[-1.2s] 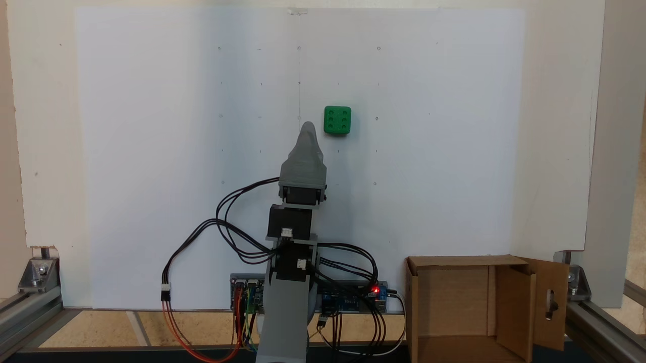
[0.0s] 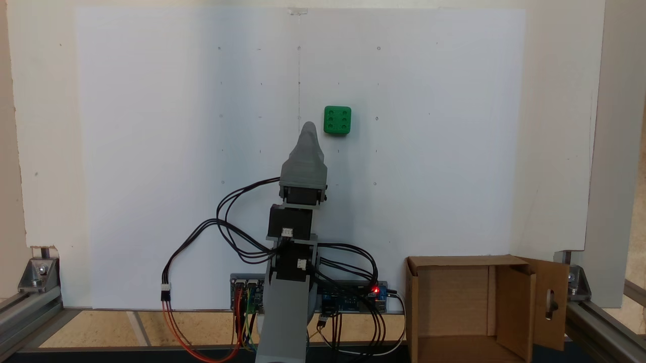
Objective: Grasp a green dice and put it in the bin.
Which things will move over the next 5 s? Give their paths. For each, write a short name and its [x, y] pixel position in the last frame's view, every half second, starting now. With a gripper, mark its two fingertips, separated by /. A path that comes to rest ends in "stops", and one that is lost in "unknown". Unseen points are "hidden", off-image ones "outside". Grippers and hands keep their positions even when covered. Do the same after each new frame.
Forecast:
gripper: [303, 136]/[306, 132] [330, 98]/[326, 114] [352, 99]/[339, 132] [335, 117]/[324, 160] [335, 94]/[329, 138] [337, 87]/[330, 130] [337, 85]/[331, 127] [337, 85]/[331, 126] [342, 84]/[335, 123] [341, 90]/[336, 121] [343, 94]/[340, 113]

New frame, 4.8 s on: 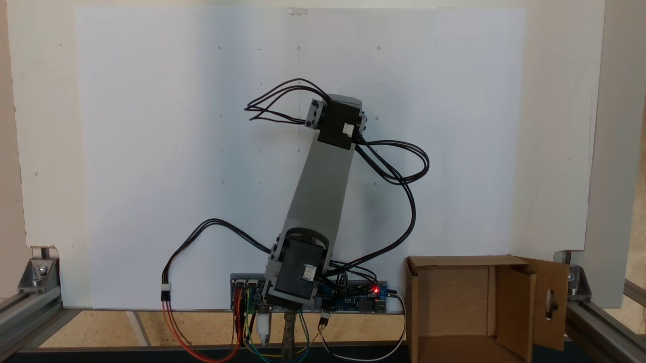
green dice: hidden hidden [465, 204] [479, 256] [458, 297] [471, 318] stops
gripper: [340, 96]/[336, 119] [344, 98]/[340, 118] [407, 129]/[395, 148] [534, 307]/[508, 306] [495, 302]/[461, 305] [573, 235]/[512, 240] [330, 62]/[323, 100] [264, 79]/[271, 92] [281, 96]/[285, 92] [297, 141]/[301, 121] [297, 163]/[300, 140]

